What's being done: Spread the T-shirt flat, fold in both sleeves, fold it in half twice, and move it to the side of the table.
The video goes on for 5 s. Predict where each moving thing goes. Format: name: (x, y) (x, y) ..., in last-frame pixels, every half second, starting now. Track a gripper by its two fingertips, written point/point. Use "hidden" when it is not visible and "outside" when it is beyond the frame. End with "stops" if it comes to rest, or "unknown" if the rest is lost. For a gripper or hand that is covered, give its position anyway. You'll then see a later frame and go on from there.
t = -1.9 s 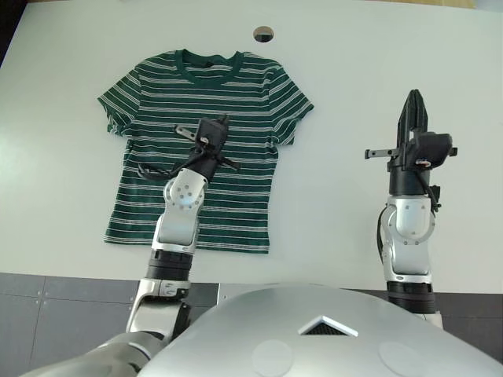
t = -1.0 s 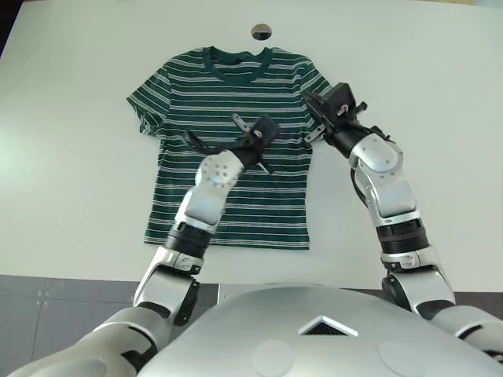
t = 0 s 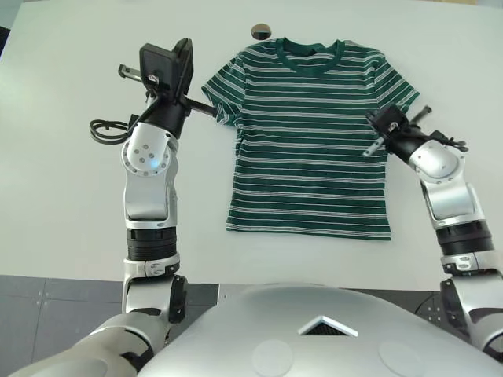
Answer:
green striped T-shirt: (310, 136) (310, 136) (314, 153) (314, 166) (314, 166) (315, 166) (317, 167) (318, 168) (319, 168) (316, 170) (314, 171)
left gripper: (186, 38)/(189, 39) (201, 64)/(205, 65) (201, 82)/(206, 83) (196, 109)/(208, 112) (211, 118)/(216, 119) (221, 113)/(225, 115) (233, 85)/(242, 88) (246, 56)/(260, 61) (240, 32)/(257, 37) (224, 64)/(233, 68) (212, 81)/(216, 83)
right gripper: (368, 113)/(365, 116) (325, 182)/(324, 185) (312, 216)/(312, 220) (317, 159)/(317, 163) (359, 94)/(357, 99) (461, 63)/(454, 64) (442, 83)/(433, 85) (423, 103)/(413, 105) (401, 114)/(396, 116) (376, 107)/(372, 109) (351, 109)/(347, 113)

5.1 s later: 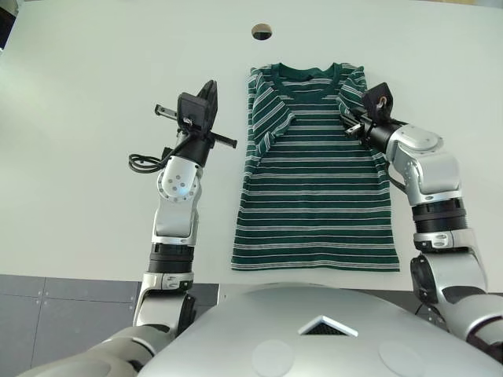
green striped T-shirt: (314, 172) (313, 174) (313, 174) (312, 173) (311, 173) (298, 184) (303, 137) (299, 130) (299, 130) (300, 131) (298, 149)
left gripper: (211, 80)/(215, 82) (235, 130)/(240, 137) (220, 208)/(219, 232) (241, 214)/(237, 232) (251, 230)/(248, 238) (222, 250)/(222, 254) (220, 112)/(220, 116) (214, 77)/(225, 82) (255, 79)/(261, 82) (274, 123)/(276, 126) (266, 150)/(267, 154)
right gripper: (346, 112)/(342, 116) (376, 104)/(362, 129) (402, 216)/(409, 233) (375, 234)/(382, 248) (366, 243)/(369, 248) (361, 234)/(362, 242) (384, 109)/(383, 116) (379, 70)/(365, 81) (356, 77)/(351, 83) (345, 95)/(343, 99) (336, 151)/(336, 155)

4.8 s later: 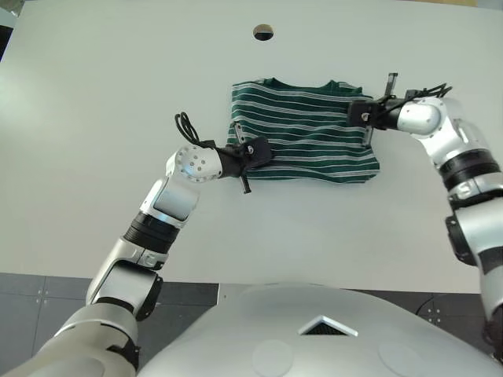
green striped T-shirt: (303, 133) (290, 173) (290, 173) (290, 173) (290, 173) (289, 163) (287, 154) (286, 145) (284, 134) (285, 125) (285, 125)
left gripper: (271, 152)/(272, 156) (258, 146)/(259, 150) (252, 98)/(254, 103) (246, 146)/(246, 158) (240, 193)/(237, 214) (239, 184)/(238, 200) (239, 175)/(238, 186) (238, 167)/(238, 172) (241, 115)/(242, 120) (218, 93)/(225, 95) (182, 40)/(188, 41)
right gripper: (348, 111)/(347, 115) (317, 211)/(318, 215) (328, 148)/(328, 153) (339, 171)/(343, 180) (350, 194)/(358, 207) (346, 174)/(352, 187) (343, 154)/(347, 166) (340, 134)/(342, 145) (333, 112)/(333, 119) (362, 92)/(356, 97) (310, 64)/(307, 70)

